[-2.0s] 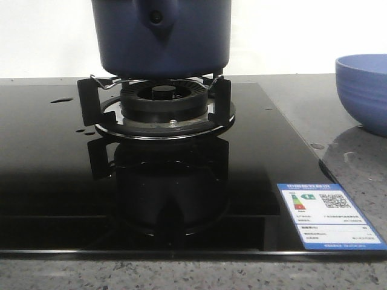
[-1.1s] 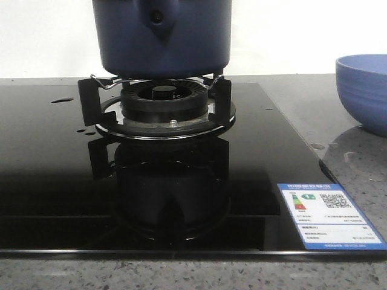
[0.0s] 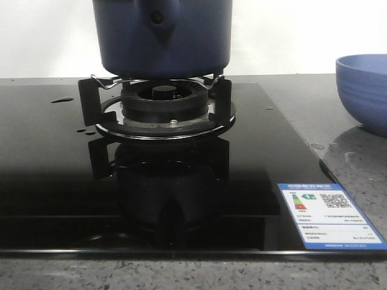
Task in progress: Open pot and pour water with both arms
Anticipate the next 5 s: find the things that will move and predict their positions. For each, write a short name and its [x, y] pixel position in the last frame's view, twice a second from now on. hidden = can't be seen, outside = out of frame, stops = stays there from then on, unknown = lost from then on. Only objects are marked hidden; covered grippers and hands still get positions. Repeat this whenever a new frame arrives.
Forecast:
light blue bowl: [365, 92] [365, 92] [363, 70] [361, 52] hidden hidden hidden hidden hidden hidden hidden

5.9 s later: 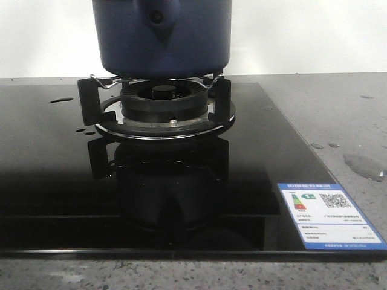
light blue bowl: hidden [374, 17] [371, 45] [370, 72] [370, 83] [371, 86] stops

